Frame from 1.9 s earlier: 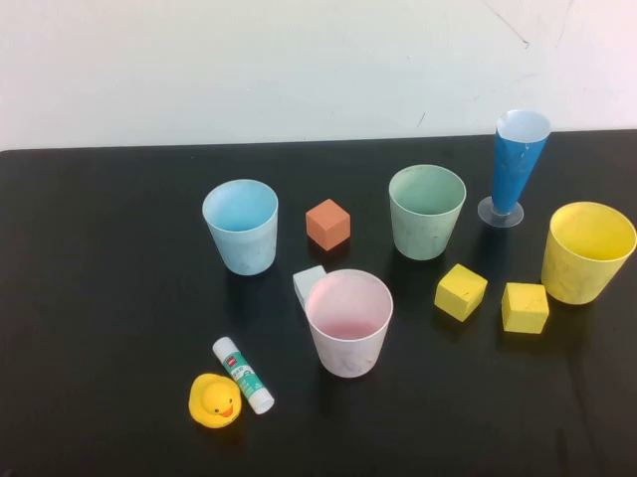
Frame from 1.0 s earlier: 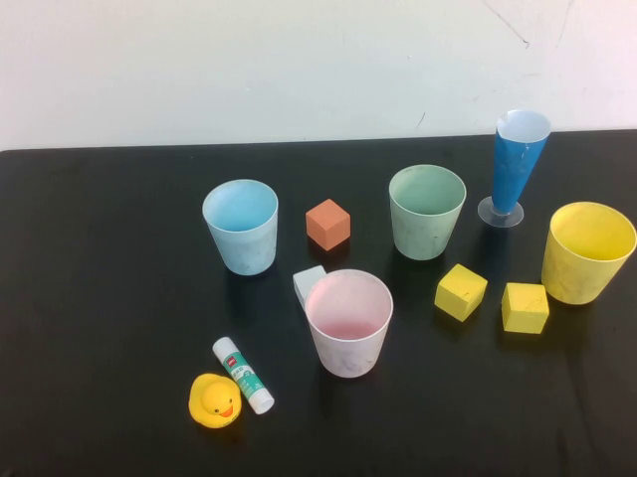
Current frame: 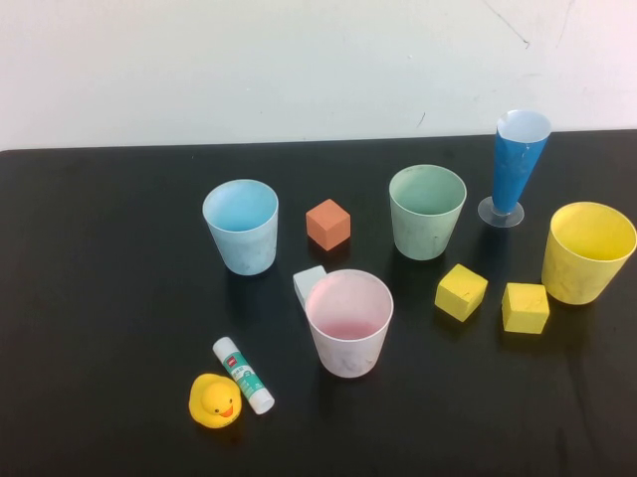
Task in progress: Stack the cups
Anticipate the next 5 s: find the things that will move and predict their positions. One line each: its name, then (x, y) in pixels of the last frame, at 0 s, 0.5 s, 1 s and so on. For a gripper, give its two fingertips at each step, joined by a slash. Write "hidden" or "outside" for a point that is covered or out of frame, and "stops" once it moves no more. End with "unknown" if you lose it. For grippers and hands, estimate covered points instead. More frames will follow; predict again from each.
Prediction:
light blue cup: (242, 227) (242, 227) (242, 227) (242, 227) (240, 227) (236, 218) (264, 182) (299, 235) (335, 288) (349, 309) (349, 309)
robot's left gripper: outside outside outside (139, 226)/(140, 226) (184, 175)/(225, 181) (229, 235)/(235, 236) (275, 178)/(276, 178) (333, 251)/(334, 253) (336, 249)/(350, 266) (329, 125)/(329, 126) (163, 164)/(163, 164)
robot's right gripper: outside outside outside outside outside outside outside outside outside outside (616, 221)/outside

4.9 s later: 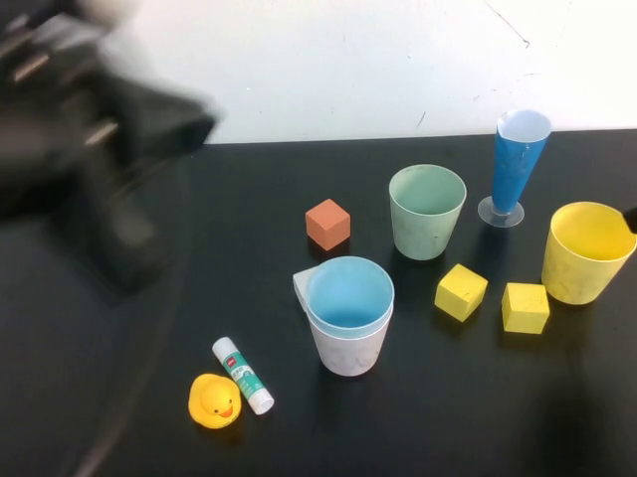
yellow cup: (585, 251) (559, 234) (512, 195) (448, 158) (434, 182) (431, 198) (426, 198) (406, 165) (354, 231) (364, 260) (357, 275)
green cup: (426, 212) (426, 212) (426, 212) (426, 212) (428, 210) (428, 213) (425, 214) (400, 181) (349, 252) (359, 278) (354, 289)
yellow cube: (525, 308) (490, 320) (458, 331) (450, 333) stops
robot's left gripper: (200, 124)/(200, 124) (83, 280)/(84, 280) (64, 285)/(64, 286) (68, 318)/(68, 318) (68, 313)/(68, 313) (71, 317)/(72, 317) (102, 338)/(102, 339) (102, 326)/(102, 326) (101, 322)/(101, 322) (100, 317)/(100, 317) (100, 317)/(100, 317)
robot's right gripper: (627, 231)/outside (582, 265)/(600, 248) (499, 193)/(500, 192) (438, 140)/(439, 138) (438, 172)/(443, 163) (426, 164)/(434, 135) (404, 229)/(409, 203) (391, 204)/(392, 200) (343, 287)/(343, 281) (347, 308)/(348, 302) (344, 324)/(350, 292)

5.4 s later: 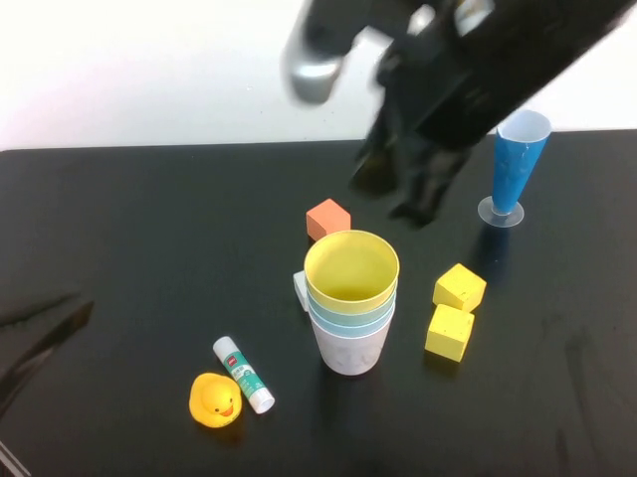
robot's left gripper: (80, 302)/(80, 303) outside (23, 437)/(23, 437) (27, 452)/(27, 452) outside outside outside stops
robot's right gripper: (359, 189)/(365, 168) outside outside outside outside outside outside outside outside outside outside

